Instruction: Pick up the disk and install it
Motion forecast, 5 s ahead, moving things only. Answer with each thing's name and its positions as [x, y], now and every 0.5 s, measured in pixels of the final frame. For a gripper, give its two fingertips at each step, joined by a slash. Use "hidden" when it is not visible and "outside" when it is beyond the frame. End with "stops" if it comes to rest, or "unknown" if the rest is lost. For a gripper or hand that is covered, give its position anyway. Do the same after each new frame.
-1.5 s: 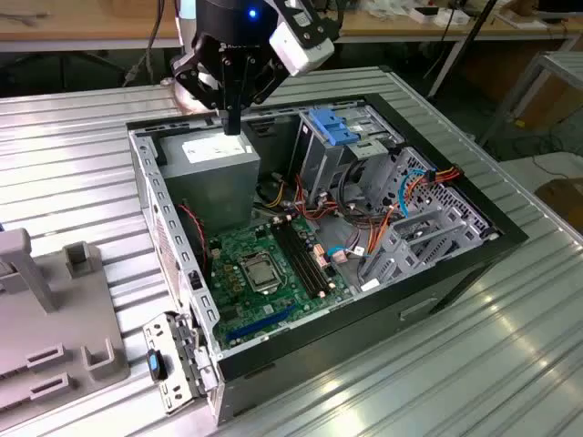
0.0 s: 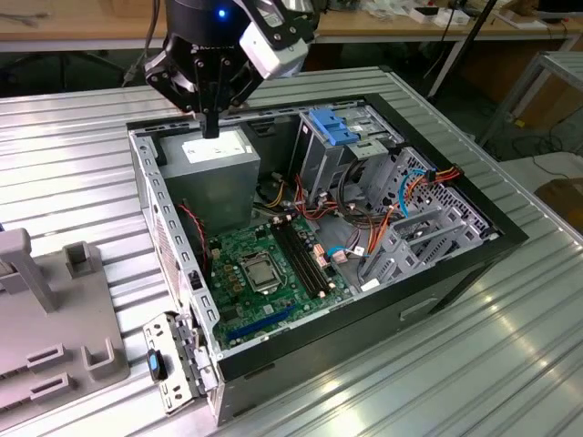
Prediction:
gripper: [211, 135]/[211, 135] [205, 136]/[205, 136] [197, 137]/[196, 137] [189, 139]/[189, 139] [183, 140]/[182, 140] [174, 141]/[174, 141] [168, 142]/[168, 142] [162, 143]/[162, 143] [157, 144]/[156, 144] [148, 145]/[148, 146] [139, 147]/[138, 147]

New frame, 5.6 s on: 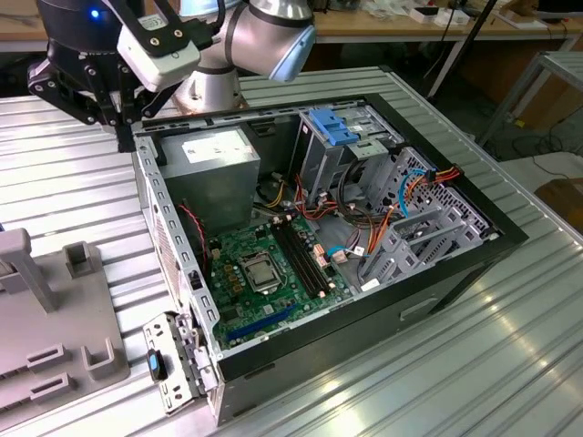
gripper: [128, 149]/[127, 149] [120, 150]/[119, 150] [107, 152]/[106, 153] [97, 154]/[97, 154] [88, 156]/[87, 156] [78, 157]/[77, 157] [66, 160]/[65, 160] [55, 161]/[54, 161] [44, 163]/[44, 163] [33, 165]/[33, 165] [13, 169]/[12, 169]

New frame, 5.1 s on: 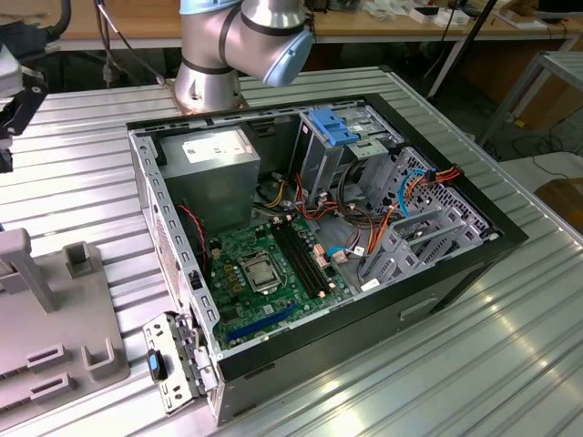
gripper: [4, 170]/[3, 170] outside outside outside outside outside outside outside stops

